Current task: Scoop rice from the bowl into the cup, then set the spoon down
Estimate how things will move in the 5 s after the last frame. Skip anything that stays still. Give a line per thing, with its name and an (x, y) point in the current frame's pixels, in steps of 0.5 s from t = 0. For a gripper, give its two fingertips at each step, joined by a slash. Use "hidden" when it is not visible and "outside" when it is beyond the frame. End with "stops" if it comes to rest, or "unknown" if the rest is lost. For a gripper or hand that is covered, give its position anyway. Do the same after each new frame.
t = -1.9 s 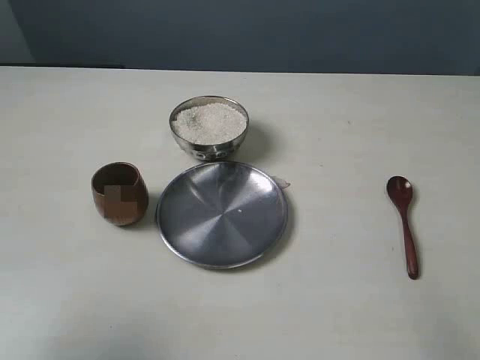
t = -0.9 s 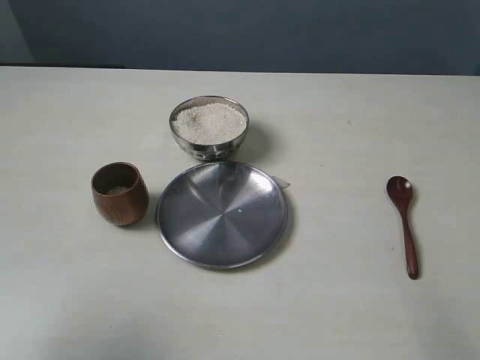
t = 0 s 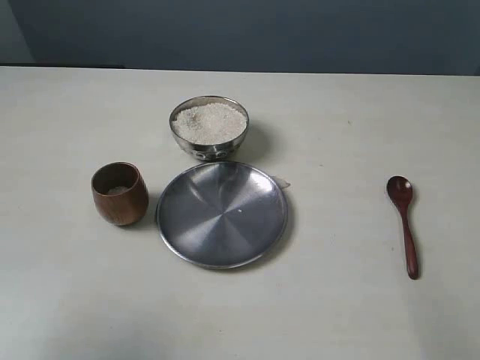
dark red wooden spoon: (405, 223) (405, 223) (405, 223) (405, 223) (405, 223) (405, 223) (405, 223) (405, 223) (405, 223) (403, 224) (366, 179)
robot's right gripper: outside outside outside outside outside (429, 167)/(429, 167) (414, 216)/(414, 216) (414, 227)/(422, 227) (398, 249)/(429, 250) (404, 257)/(417, 257) (399, 189)/(412, 187)

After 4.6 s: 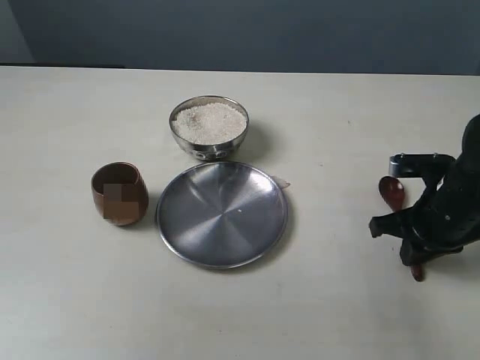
dark red wooden spoon: (402, 224) (356, 168) (311, 112) (271, 84) (244, 105) (235, 123) (240, 129) (243, 132) (241, 124) (256, 115) (248, 124)
robot's right gripper: (405, 259)/(418, 259) (393, 169)/(405, 165) (333, 119)/(343, 113) (289, 112)/(296, 103) (277, 115)/(281, 105) (276, 120)/(279, 110) (285, 145)/(287, 134) (282, 152)/(285, 141) (269, 140)/(273, 129) (285, 124)/(288, 113) (288, 135)/(290, 124)

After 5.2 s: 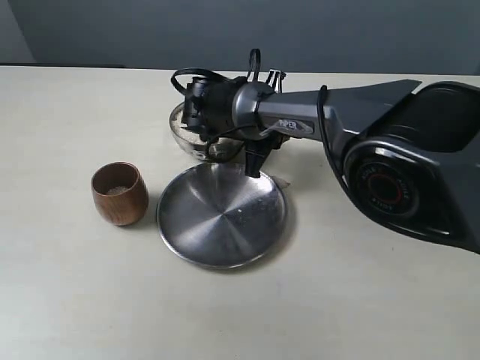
dark red wooden spoon: (245, 128) (243, 130) (265, 84) (306, 146) (347, 207) (361, 233) (358, 236) (357, 236) (357, 236) (366, 216) (331, 102)
robot's right gripper: (285, 140)/(288, 130) (273, 145)/(276, 135) (272, 127)/(283, 122) (377, 235)/(390, 231) (373, 263)/(385, 260) (373, 273)/(385, 269) (374, 277)/(393, 271) (375, 266)/(395, 260) (367, 264)/(385, 261) (378, 246)/(389, 243) (330, 104)/(339, 96)

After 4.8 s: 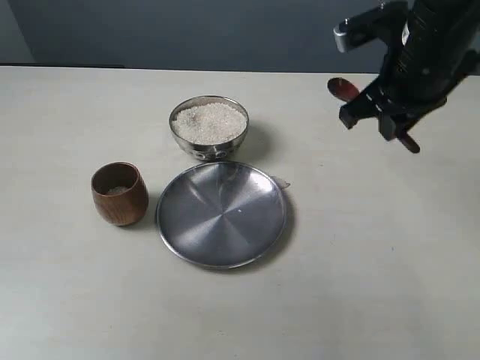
dark red wooden spoon: (371, 112) (271, 87) (250, 106) (229, 125) (219, 132) (214, 129) (217, 130) (227, 128) (236, 120) (237, 121) (214, 129)
robot's right gripper: (381, 139)/(393, 133) (298, 106)/(302, 96) (279, 104)/(280, 92) (278, 114)/(278, 103) (268, 126)/(268, 115) (247, 127)/(249, 116) (248, 138)/(250, 127) (249, 148)/(252, 138) (255, 141)/(260, 131) (260, 147)/(266, 138) (233, 150)/(240, 142)

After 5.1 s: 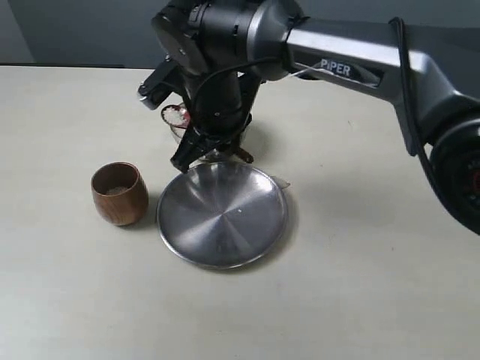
dark red wooden spoon: (205, 132) (170, 151) (158, 154) (163, 166) (151, 171) (158, 175) stops
robot's right gripper: (224, 155)/(231, 146) (195, 174)/(201, 164) (184, 175)/(191, 164) (189, 186)/(196, 175) (177, 191)/(183, 179) (188, 192)/(194, 180) (181, 189)/(187, 177) (196, 198)/(201, 186) (187, 186)/(190, 174) (187, 182)/(190, 169) (190, 190)/(192, 178)

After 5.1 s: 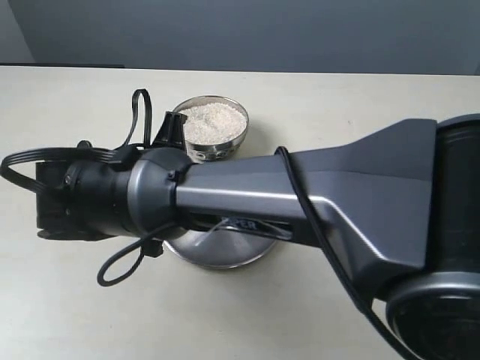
dark red wooden spoon: (157, 178) (158, 174) (160, 171) (160, 162) (159, 155) (157, 150) (158, 149) (162, 147) (165, 145) stops
robot's right gripper: (190, 190)/(192, 177) (190, 182)/(192, 170) (202, 186)/(202, 173) (198, 175)/(198, 162) (195, 163)/(194, 151) (193, 157)/(192, 145) (196, 155)/(194, 143) (200, 159)/(199, 147) (201, 151)/(199, 139) stops

